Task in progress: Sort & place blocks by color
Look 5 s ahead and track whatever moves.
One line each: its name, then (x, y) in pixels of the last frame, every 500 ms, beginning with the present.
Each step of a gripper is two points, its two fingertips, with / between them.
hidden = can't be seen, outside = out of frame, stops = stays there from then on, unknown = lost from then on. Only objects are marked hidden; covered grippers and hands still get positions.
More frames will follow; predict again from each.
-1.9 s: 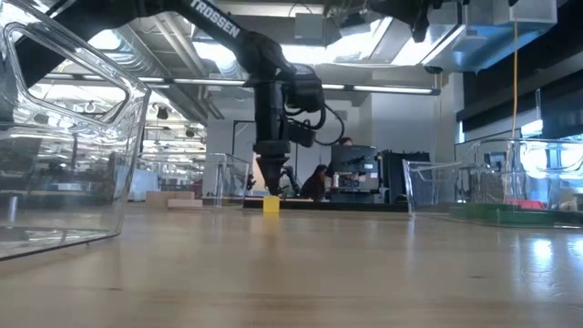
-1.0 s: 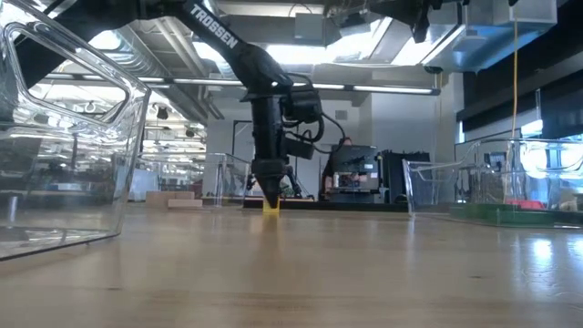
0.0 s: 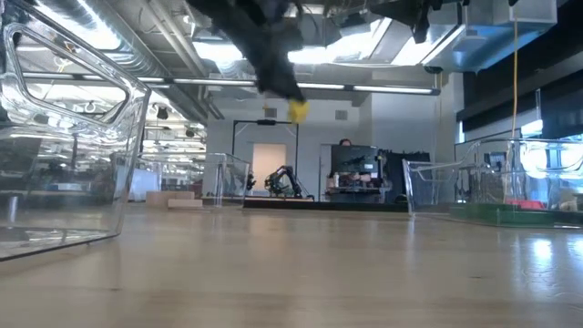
yellow block: (297, 110) (275, 46) hidden hidden hidden hidden hidden hidden hidden hidden hidden
robot's left gripper: (301, 107)/(302, 107) outside outside outside outside outside outside outside outside outside outside

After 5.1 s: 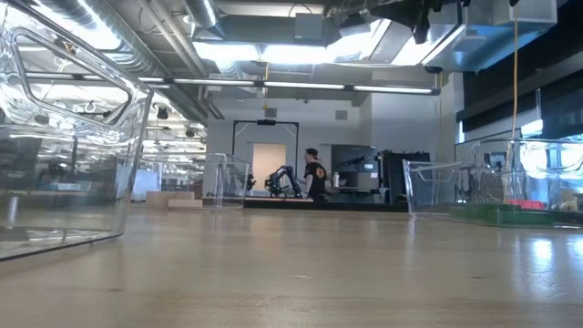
robot's left gripper: outside outside outside (159, 13)/(159, 13) (153, 63)/(153, 63) (153, 84)/(153, 84) stops
robot's right gripper: outside/(369, 12) outside/(369, 12) outside/(369, 12) outside/(369, 12) outside/(369, 11) outside/(371, 12) outside (439, 7)/(439, 7) (484, 7)/(484, 7) (494, 20)/(494, 20) (513, 37)/(513, 37)

